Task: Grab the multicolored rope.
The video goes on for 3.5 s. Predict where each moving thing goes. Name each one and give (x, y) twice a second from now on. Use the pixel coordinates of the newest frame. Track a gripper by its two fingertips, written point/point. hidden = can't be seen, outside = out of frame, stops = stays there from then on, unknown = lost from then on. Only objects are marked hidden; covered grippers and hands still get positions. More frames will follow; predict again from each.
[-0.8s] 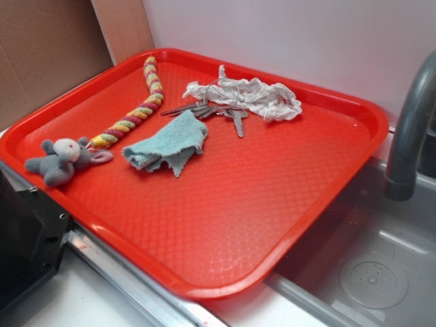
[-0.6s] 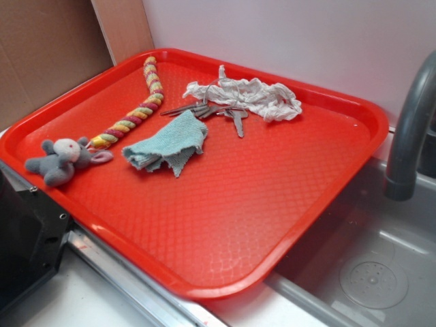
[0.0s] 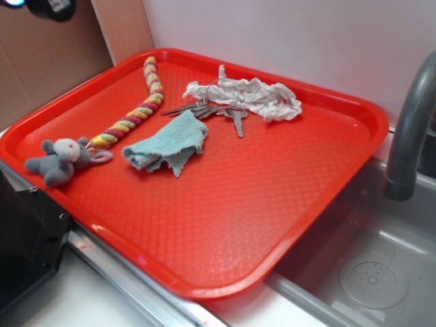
multicolored twisted rope: (144, 110) (144, 110) (144, 110) (144, 110) (143, 111) (143, 104) (145, 70) (146, 35)
robot's right gripper: outside (67, 39)/(106, 43) (106, 81)/(139, 85) (117, 110)/(148, 117) (121, 116)/(147, 122) (126, 118)/(139, 122) (120, 88)/(133, 94) (114, 21)/(127, 24)

